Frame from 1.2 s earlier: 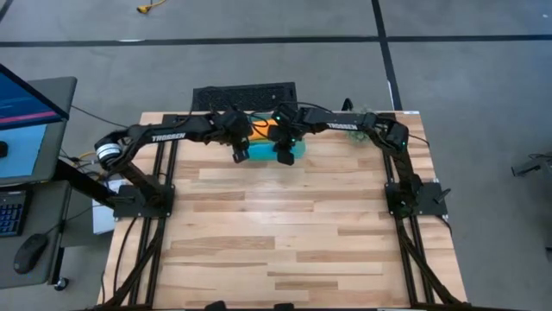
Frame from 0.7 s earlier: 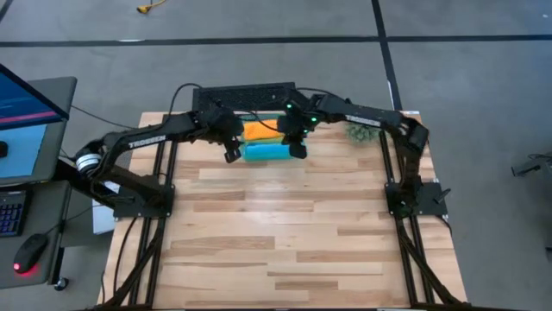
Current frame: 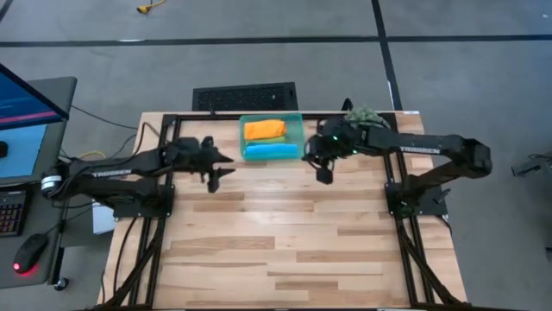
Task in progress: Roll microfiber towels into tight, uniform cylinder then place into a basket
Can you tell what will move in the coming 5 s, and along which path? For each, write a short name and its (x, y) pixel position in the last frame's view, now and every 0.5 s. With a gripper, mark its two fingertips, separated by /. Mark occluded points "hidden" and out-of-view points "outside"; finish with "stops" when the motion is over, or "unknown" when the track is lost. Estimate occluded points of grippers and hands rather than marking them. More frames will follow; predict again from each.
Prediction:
robot's left gripper: (235, 159)/(237, 167) (227, 179)/(227, 188) (220, 186)/(218, 195) (217, 187)/(216, 194) (216, 189)/(216, 189) stops
robot's right gripper: (300, 158)/(300, 157) (310, 173)/(310, 172) (315, 179)/(315, 178) (327, 177)/(327, 175) (342, 174)/(342, 173) (348, 179)/(348, 178) stops

